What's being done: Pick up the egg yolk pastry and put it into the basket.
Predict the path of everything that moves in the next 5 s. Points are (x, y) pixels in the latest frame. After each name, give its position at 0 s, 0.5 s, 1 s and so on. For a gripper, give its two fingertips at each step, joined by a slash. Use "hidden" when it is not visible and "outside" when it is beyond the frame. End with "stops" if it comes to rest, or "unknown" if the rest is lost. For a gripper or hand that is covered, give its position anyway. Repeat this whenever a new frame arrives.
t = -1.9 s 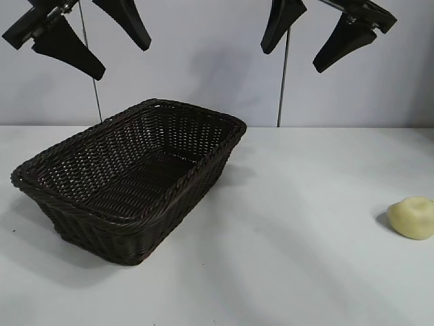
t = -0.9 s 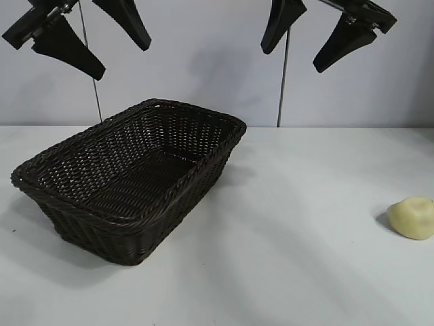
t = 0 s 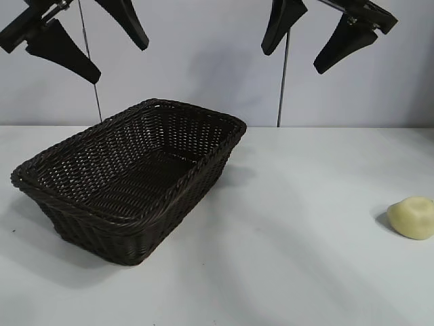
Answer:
dark wicker basket: (129, 179) (129, 179) (129, 179) (129, 179) (129, 179) (129, 179) (132, 179) (144, 179) (153, 183) (156, 178) (168, 146)
left gripper: (97, 80)/(145, 47) (48, 84)/(107, 42) (10, 160)/(73, 108) (16, 187)/(72, 133) (33, 213)/(85, 161) (55, 234)/(99, 188) (64, 229)/(93, 199) (71, 219)/(83, 203) (71, 217)/(80, 203) (67, 210)/(77, 196) (72, 175)/(81, 164)

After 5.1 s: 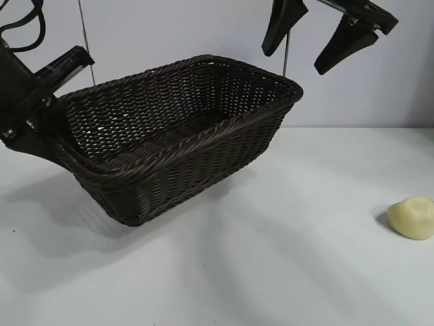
dark wicker basket: (172, 137) (200, 159) (197, 170) (194, 181) (196, 186) stops
left gripper: (73, 165)/(83, 155) (88, 159)/(103, 157) (92, 164)/(106, 162) (96, 169)/(109, 168) (98, 176)/(115, 176) (88, 170)/(132, 168) (82, 160)/(132, 146) (68, 104)/(117, 85) (64, 62)/(114, 33) (79, 79)/(128, 44) (88, 85)/(138, 50)

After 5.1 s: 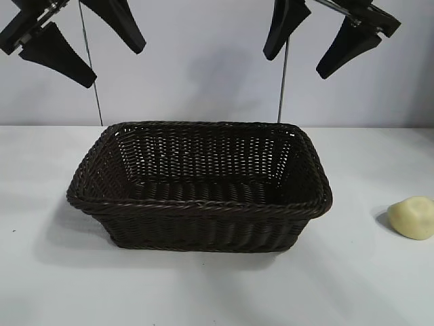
pale yellow egg yolk pastry: (412, 217) (412, 217) (412, 217) (412, 217) (412, 217) (414, 202) (416, 180) (400, 153) (361, 118) (323, 97) (292, 133)
right gripper: (269, 58)/(321, 77) (333, 62)/(388, 78) (390, 86)/(430, 100) (423, 137)/(433, 149) (411, 179)/(433, 186) (406, 186)/(433, 188) (412, 179)/(433, 174) (398, 159)/(417, 151) (358, 124)/(377, 117) (320, 101)/(340, 96) (287, 128)/(311, 125)

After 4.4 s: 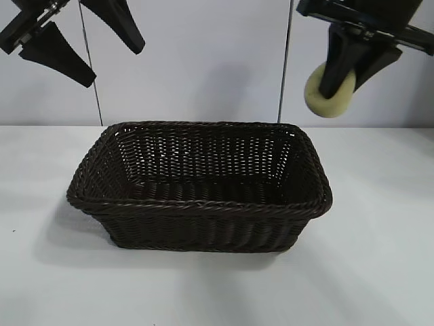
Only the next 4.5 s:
pale yellow egg yolk pastry: (330, 90) (299, 126) (268, 161) (237, 196) stops
right gripper: (326, 96)/(346, 90) (293, 122)/(316, 119) (260, 149)/(287, 149) (227, 176)/(257, 179) (209, 136)/(258, 142) (216, 90)/(272, 100) (260, 77)/(317, 90) (315, 78)/(373, 93) (317, 81)/(376, 96) (317, 83)/(376, 98)

